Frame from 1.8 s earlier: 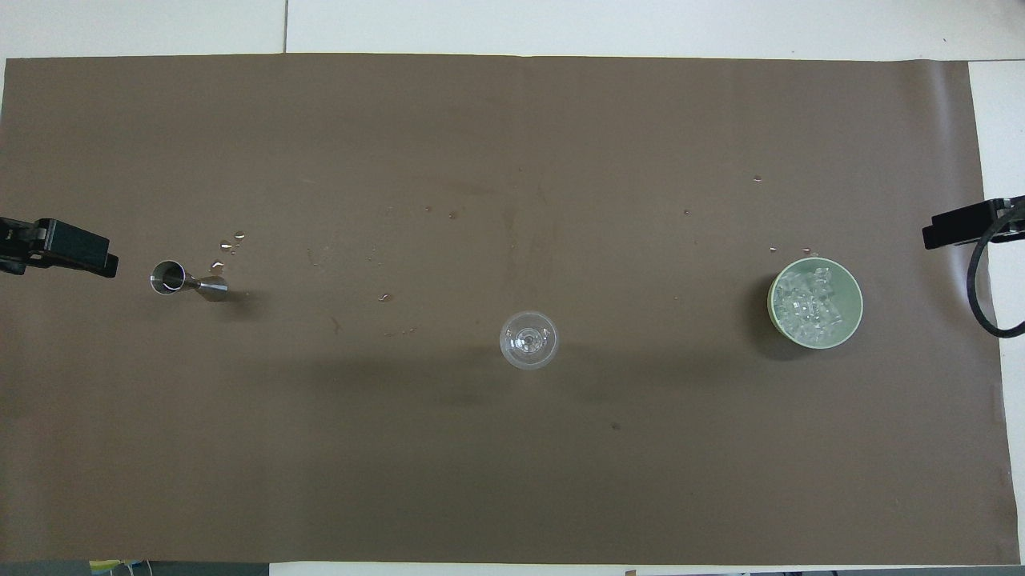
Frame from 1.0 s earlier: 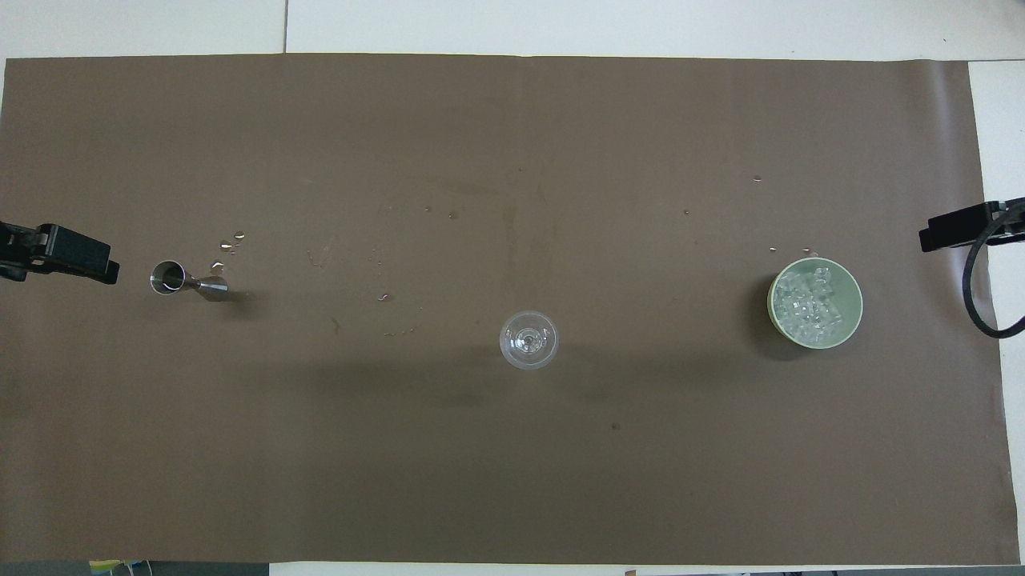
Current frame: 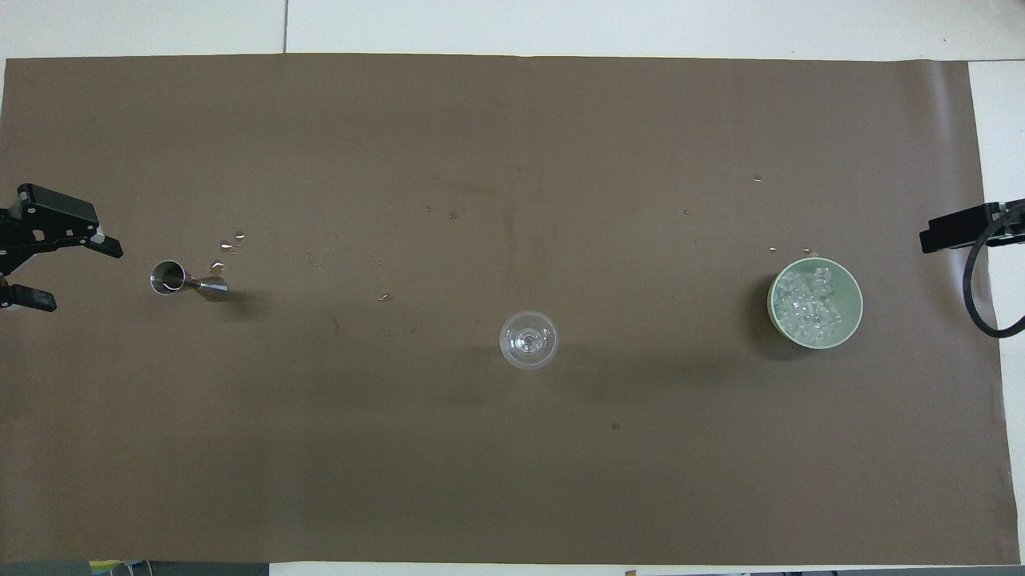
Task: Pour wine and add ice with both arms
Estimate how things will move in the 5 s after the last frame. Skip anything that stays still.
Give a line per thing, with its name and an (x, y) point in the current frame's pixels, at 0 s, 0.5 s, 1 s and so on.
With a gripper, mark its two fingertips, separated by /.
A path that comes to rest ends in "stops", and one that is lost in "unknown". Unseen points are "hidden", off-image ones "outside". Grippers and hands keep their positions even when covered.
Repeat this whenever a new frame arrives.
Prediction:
metal jigger: (189, 283) (189, 283) (189, 283) (189, 283) (189, 283) (189, 283) (189, 283) (190, 283) (191, 281) (202, 278) (306, 287)
robot's left gripper: (114, 249)/(54, 301) (122, 197)/(105, 264) (136, 228)/(126, 286) (176, 248)/(172, 304) (173, 258)/(175, 314) (188, 262)/(198, 317) (187, 259)/(198, 312) (201, 273)/(205, 294) (204, 276)/(206, 289) (220, 269)/(220, 284) (327, 281)/(324, 299)
robot's right gripper: (1019, 232)/(930, 241) (1019, 232)/(930, 241) (1019, 232)/(930, 241) (1019, 232)/(930, 241) (1019, 232)/(930, 241) (1019, 232)/(930, 241) (1019, 232)/(930, 241) (1019, 232)/(930, 241) (1019, 232)/(930, 241) outside/(936, 241) (997, 240)/(913, 248)

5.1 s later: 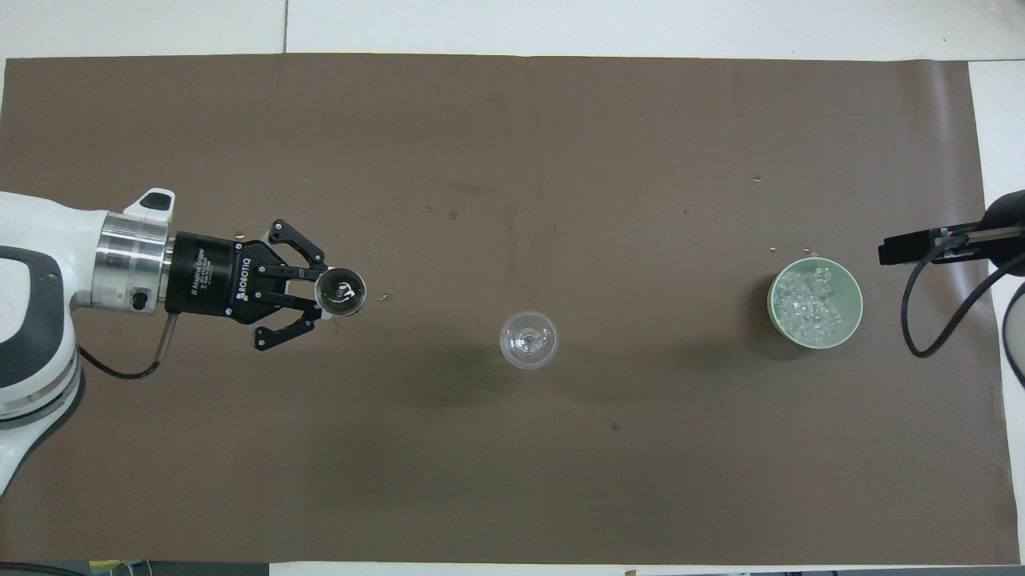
metal jigger: (341, 291) (457, 323) (489, 325) (497, 334) (498, 332) (501, 328) (504, 328) (507, 329) (506, 330) (474, 300) (385, 275)
robot's left gripper: (360, 285)/(358, 303) (453, 316)/(451, 333) (469, 312)/(467, 329) (475, 317)/(472, 333) (470, 309)/(467, 325) (472, 301)/(468, 316) (478, 301)/(473, 316) (480, 301)/(474, 316) (476, 303)/(470, 318) (462, 285)/(460, 302) (374, 266)/(371, 283)
robot's right gripper: (963, 248)/(885, 255) (863, 277)/(803, 282) (836, 295)/(793, 299) (831, 297)/(794, 300) (826, 296)/(793, 299) (823, 300)/(792, 304) (819, 301)/(795, 304) (818, 301)/(796, 304) (814, 302)/(796, 304) (812, 302)/(798, 304) (823, 290)/(808, 292)

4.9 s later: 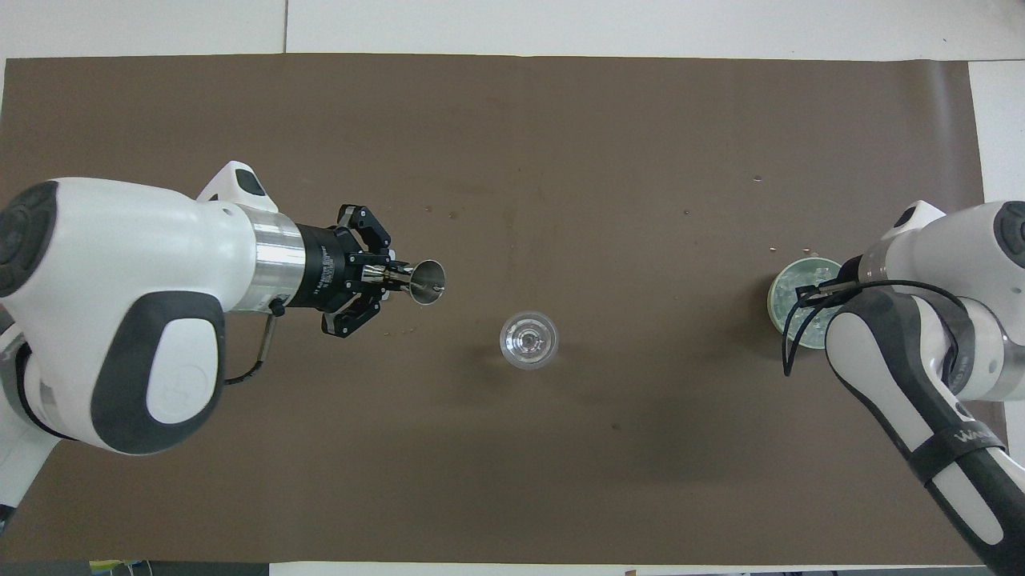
metal jigger: (418, 280) (300, 263) (203, 260) (151, 266) (148, 262) (162, 258) stops
robot's left gripper: (401, 264)/(399, 281) (302, 259)/(302, 276) (222, 246)/(225, 262) (163, 262)/(166, 276) (161, 245)/(167, 258) (174, 249)/(180, 261) (176, 252)/(182, 263) (150, 244)/(172, 294) (97, 237)/(108, 297) (87, 217)/(73, 281) (143, 233)/(84, 276)
robot's right gripper: (817, 299)/(803, 301) (765, 260)/(747, 262) (589, 289)/(570, 289) (521, 330)/(504, 330) (535, 345)/(515, 345) (563, 325)/(509, 323) (739, 250)/(659, 240) (974, 274)/(885, 265) outside/(958, 278) outside/(965, 283) outside/(965, 286)

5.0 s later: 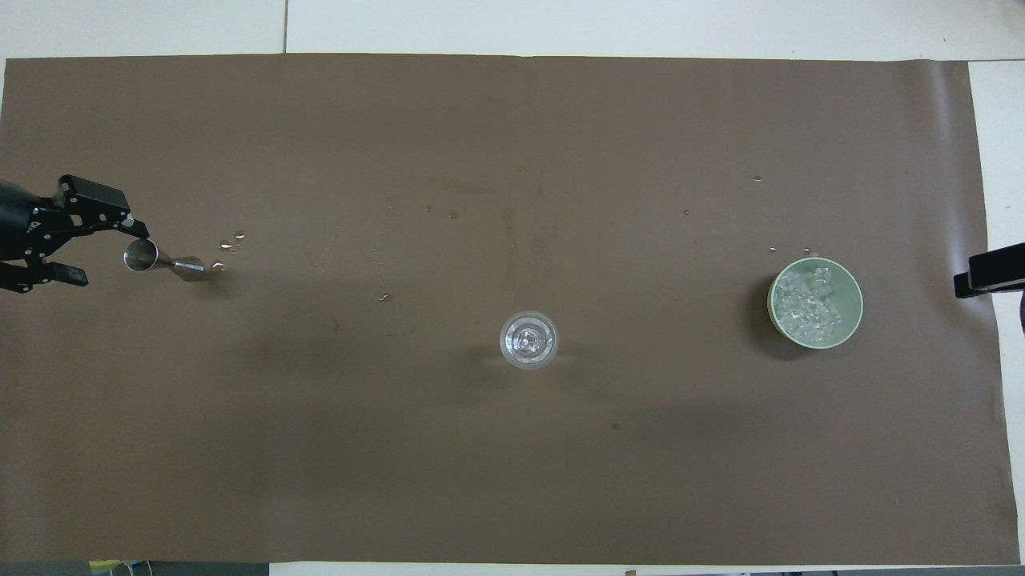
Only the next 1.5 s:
robot's left gripper: (142, 233)/(84, 276) (166, 246)/(89, 260) (131, 255)/(44, 257) (130, 268)/(43, 267)

